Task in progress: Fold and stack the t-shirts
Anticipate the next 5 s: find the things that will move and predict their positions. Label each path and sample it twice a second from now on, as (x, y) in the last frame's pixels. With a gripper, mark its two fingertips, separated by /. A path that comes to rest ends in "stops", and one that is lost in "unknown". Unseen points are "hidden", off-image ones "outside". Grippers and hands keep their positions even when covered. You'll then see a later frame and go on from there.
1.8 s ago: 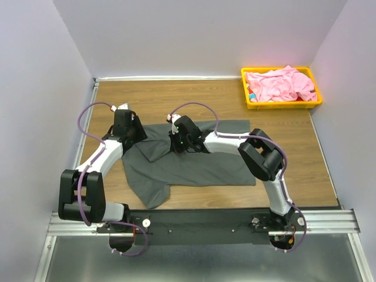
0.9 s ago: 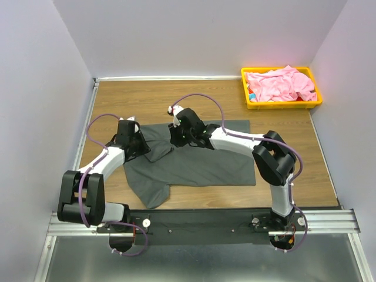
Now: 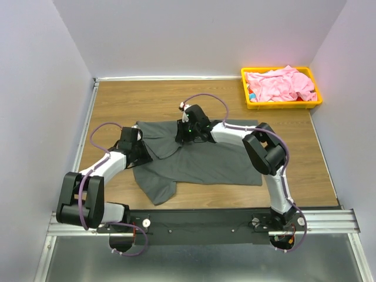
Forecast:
dark grey t-shirt: (194, 156) (193, 156) (193, 156) (198, 148) (201, 144) stops
robot's left gripper: (151, 159)/(152, 159) (150, 131)/(156, 129) (144, 130)/(147, 128) (144, 119)/(150, 115) (137, 135)/(145, 131) (139, 163)/(146, 161) (141, 166)/(148, 164) (145, 167)/(146, 167) stops
robot's right gripper: (176, 140)/(178, 140) (212, 123)/(217, 123) (244, 130)/(249, 132) (254, 119)/(258, 121) (250, 123)/(256, 125) (247, 148)/(253, 150) (248, 153)/(254, 155) (252, 156)/(258, 158) (259, 166)/(266, 170) (262, 169)/(269, 173) (266, 170)/(266, 170)

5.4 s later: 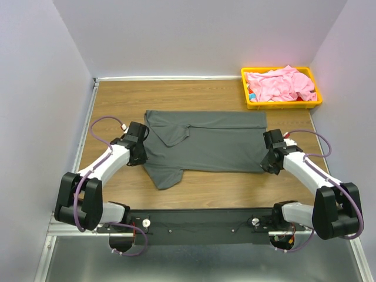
dark grey t-shirt: (202, 144) (202, 138) (203, 133) (203, 132) stops
robot's left gripper: (142, 162)/(142, 162) (145, 149)/(145, 149) (145, 138)/(145, 138) (145, 135)/(145, 135) (146, 132)/(148, 131) (144, 132)/(158, 128) (155, 155)/(166, 153) (161, 157)/(165, 156) (174, 128)/(174, 128) (165, 117)/(171, 115) (157, 113)/(164, 110)
robot's right gripper: (266, 170)/(266, 170) (265, 151)/(265, 151) (267, 141)/(267, 141) (267, 138)/(267, 138) (265, 137)/(267, 138) (261, 123)/(270, 127) (255, 134)/(266, 138) (256, 134)/(267, 139) (255, 136)/(265, 140) (251, 139)/(262, 143) (252, 136)/(260, 140)

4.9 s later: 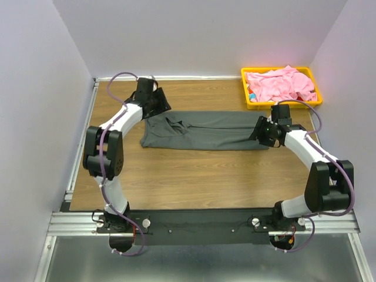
dark grey t-shirt: (205, 130) (205, 130) (205, 135) (206, 139) (206, 139) (206, 139) (206, 139) (206, 139) (205, 139) stops
robot's left gripper: (161, 112)/(170, 108) (151, 132)/(152, 132) (144, 142)/(145, 142) (140, 147)/(143, 145) (142, 136)/(146, 134) (144, 141)/(148, 140) (150, 151)/(153, 150) (151, 152)/(153, 151) (150, 154)/(152, 153) (146, 155)/(147, 154) (145, 140)/(148, 138)
robot's right gripper: (250, 138)/(259, 142) (255, 137)/(260, 141) (265, 146)/(268, 151) (265, 141)/(269, 144) (256, 136)/(258, 138) (244, 117)/(248, 120) (180, 135)/(184, 134) (171, 139)/(175, 138) (188, 124)/(192, 124) (216, 124)/(221, 125) (240, 149)/(245, 151)

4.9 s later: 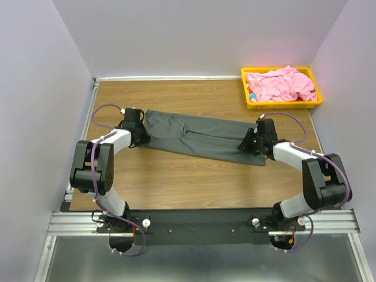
dark grey t-shirt: (203, 137) (203, 137) (203, 137) (203, 137) (203, 137) (203, 137) (199, 134) (197, 135) (197, 135) (195, 130) (223, 119)
robot's left gripper: (146, 140)/(148, 139) (134, 139)/(140, 136) (133, 146)/(137, 143) (134, 144)/(138, 142) (134, 140)/(138, 137) (136, 142)/(136, 142) (132, 129)/(132, 129) (121, 116)/(130, 111) (103, 115)/(121, 106) (110, 128)/(128, 120) (114, 132)/(132, 126)
robot's right gripper: (239, 147)/(244, 149) (244, 149)/(249, 151) (246, 150)/(250, 152) (248, 151)/(253, 153) (249, 153)/(254, 155) (250, 155)/(255, 157) (249, 156)/(254, 159) (230, 146)/(236, 147) (181, 129)/(185, 129) (167, 122)/(172, 122) (196, 94)/(203, 95)

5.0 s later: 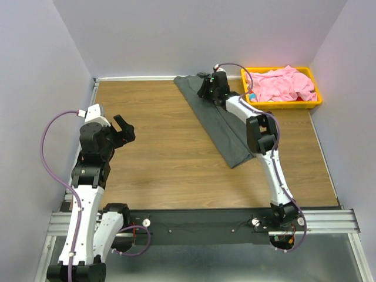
dark grey t-shirt: (223, 119) (219, 121) (213, 124) (206, 127) (205, 128) (205, 128) (205, 128) (205, 128) (205, 128) (205, 128) (204, 133)
robot's left gripper: (114, 132)/(132, 126) (121, 134)/(139, 129) (130, 139)/(147, 135) (149, 148)/(164, 144) (166, 167)/(183, 164) (174, 170)/(189, 168) (175, 171)/(187, 170) (177, 172)/(188, 171) (183, 175)/(186, 175) (183, 176)/(186, 176) (187, 183)/(187, 183)
robot's right gripper: (197, 94)/(203, 95) (213, 123)/(217, 123) (223, 160)/(227, 160) (178, 166)/(183, 165) (222, 160)/(230, 160) (230, 170)/(237, 171) (230, 174)/(234, 174) (231, 175)/(231, 175) (231, 175)/(231, 175) (231, 175)/(231, 175) (230, 180)/(230, 180)

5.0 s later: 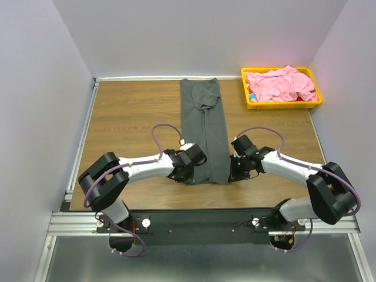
dark grey t-shirt: (204, 133) (202, 146) (201, 133) (199, 127) (198, 124) (197, 121) stops
robot's left gripper: (187, 183)/(187, 183) (186, 191)/(186, 191) (180, 149)/(180, 149) (176, 133)/(176, 133) (173, 120)/(173, 120) (174, 116)/(174, 116) (169, 116)/(177, 116) (182, 135)/(183, 135) (183, 151)/(184, 151) (181, 156)/(182, 156) (171, 139)/(173, 139)
robot's right gripper: (229, 180)/(229, 180) (232, 186)/(232, 186) (224, 146)/(224, 146) (221, 129)/(221, 129) (221, 120)/(221, 120) (220, 119)/(220, 119) (218, 118)/(222, 118) (208, 121)/(209, 121) (206, 125)/(207, 126) (207, 98)/(209, 98) (188, 126)/(189, 126)

